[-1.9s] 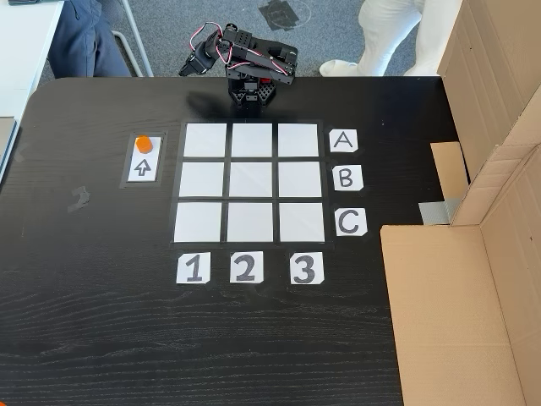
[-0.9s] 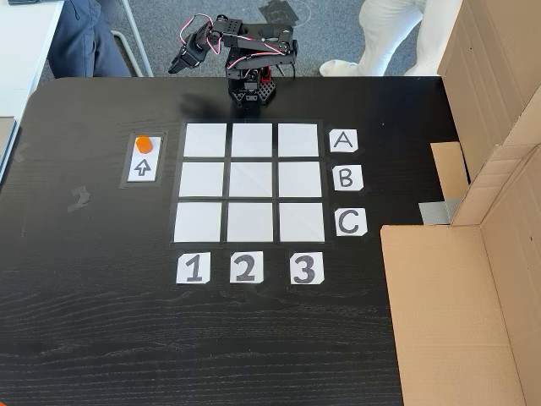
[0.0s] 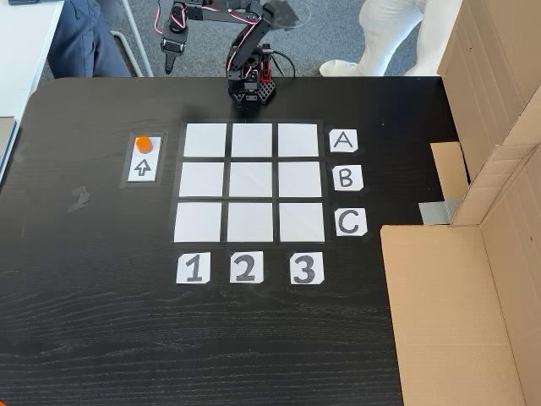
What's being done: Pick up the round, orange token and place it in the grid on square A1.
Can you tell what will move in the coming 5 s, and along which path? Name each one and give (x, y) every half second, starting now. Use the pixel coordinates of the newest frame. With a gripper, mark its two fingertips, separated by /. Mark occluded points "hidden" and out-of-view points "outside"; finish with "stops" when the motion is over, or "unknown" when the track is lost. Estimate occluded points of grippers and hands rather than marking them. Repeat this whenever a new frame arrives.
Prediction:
gripper: (171, 63)/(169, 72) (154, 71)/(153, 82) (145, 92)/(145, 106) (143, 112)/(144, 129) (146, 129)/(149, 147) (150, 134)/(153, 154) (147, 137)/(149, 156) (145, 140)/(148, 159) (145, 140)/(147, 158) (146, 141)/(147, 155) (145, 141)/(146, 151)

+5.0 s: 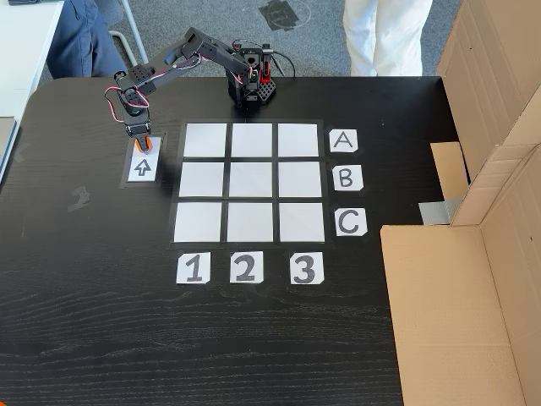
round orange token: (144, 145) (141, 142) (134, 128) (142, 108) (165, 102) (187, 100) (200, 105) (203, 112) (202, 121) (202, 128) (200, 132)
gripper: (145, 141)/(146, 151) (145, 141)/(146, 151) (135, 127)/(136, 137) (142, 104)/(143, 113) (164, 96)/(166, 105) (187, 98)/(190, 106) (201, 103)/(205, 111) (203, 109)/(208, 117) (201, 120)/(206, 128) (202, 125)/(207, 134) (198, 130)/(203, 138)

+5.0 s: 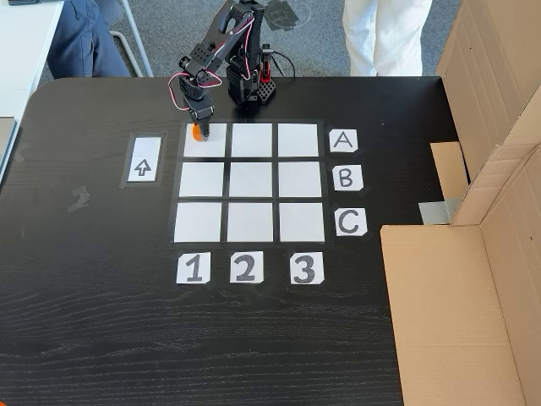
gripper: (199, 130)/(204, 138) (201, 132)/(206, 140) (202, 132)/(207, 140) (202, 132)/(213, 148) (189, 130)/(197, 147) (158, 115)/(163, 131) (146, 71)/(148, 86) (164, 40)/(163, 53) (177, 43)/(172, 53) (182, 60)/(179, 67) (181, 67)/(180, 70)

